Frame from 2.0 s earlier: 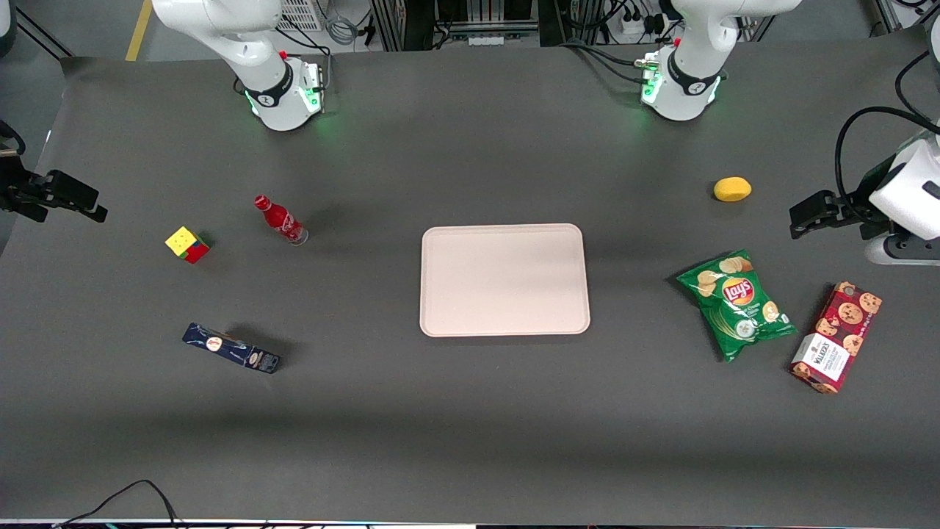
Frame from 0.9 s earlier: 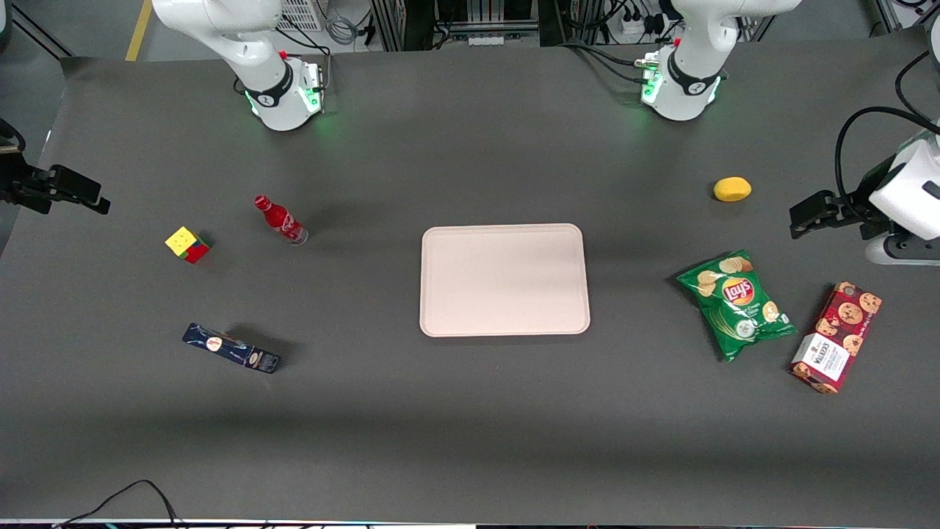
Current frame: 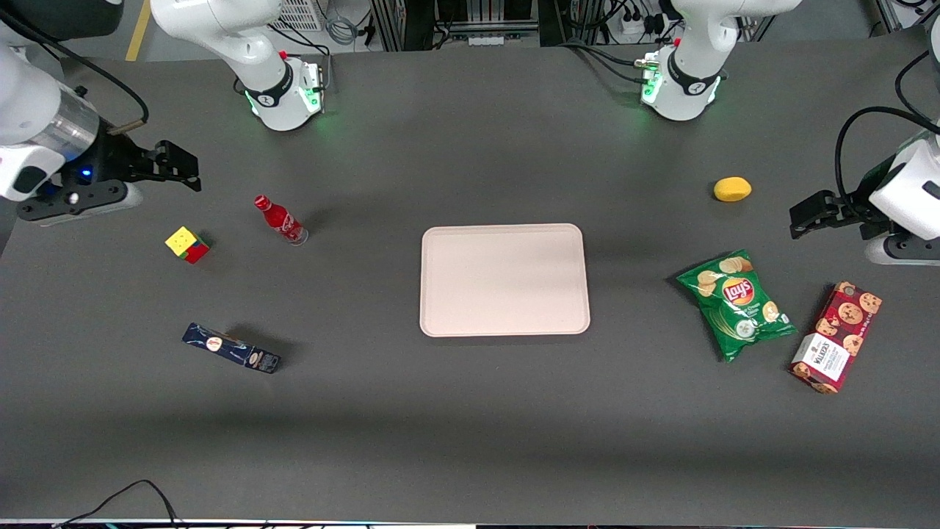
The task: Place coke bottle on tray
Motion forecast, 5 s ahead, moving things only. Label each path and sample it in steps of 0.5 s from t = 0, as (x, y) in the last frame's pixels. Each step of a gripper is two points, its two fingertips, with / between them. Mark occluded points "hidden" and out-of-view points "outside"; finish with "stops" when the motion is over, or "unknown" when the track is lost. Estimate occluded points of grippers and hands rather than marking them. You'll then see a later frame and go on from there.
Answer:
gripper: (142, 200)/(198, 187) (186, 209)/(234, 197) (218, 210)/(261, 199) (234, 212)/(274, 202) (240, 209)/(279, 200) (242, 214)/(281, 205) (243, 215)/(282, 206) (243, 213)/(281, 204) (245, 211)/(281, 203) (254, 211)/(275, 207) (258, 211)/(272, 208)

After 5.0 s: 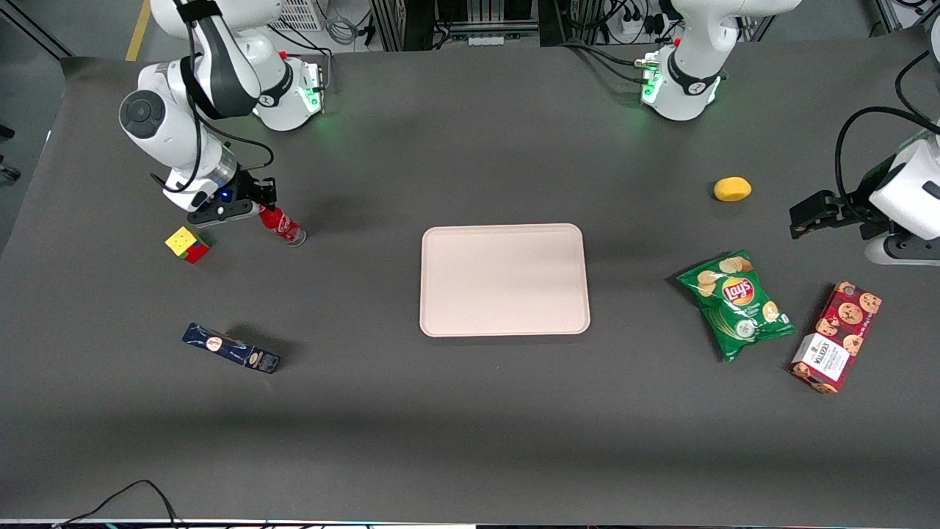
red coke bottle: (280, 223) (240, 202) (223, 183) (298, 170) (373, 157) (420, 219) (445, 256) (447, 265) stops
gripper: (258, 211)/(272, 208) (226, 202)/(242, 198) (170, 164)/(190, 159) (244, 157)/(265, 153) (350, 132)/(371, 130) (406, 200)/(425, 197) (430, 241)/(446, 239) (433, 254)/(449, 253) (434, 258)/(450, 257) (424, 261)/(457, 258) (419, 261)/(462, 257)

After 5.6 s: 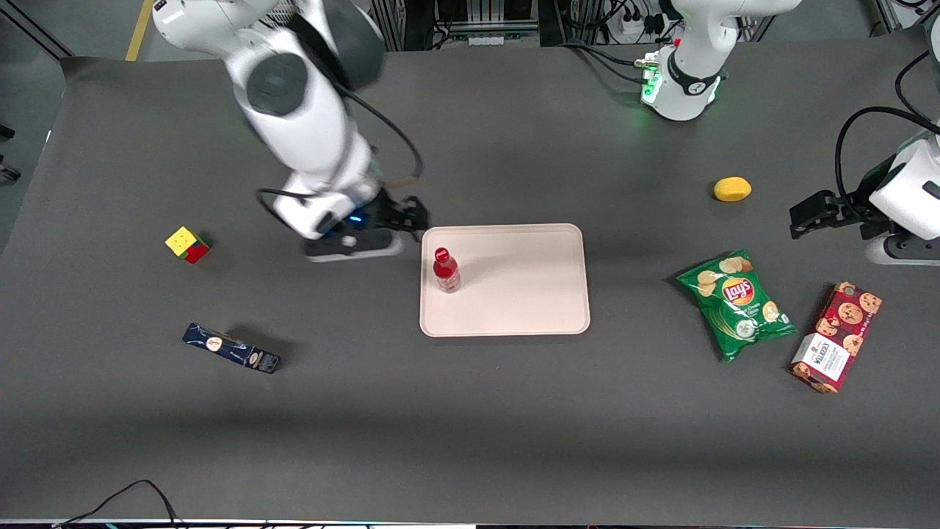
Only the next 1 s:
gripper: (367, 244)/(418, 238) (193, 221)/(250, 220) (120, 224)/(173, 233)

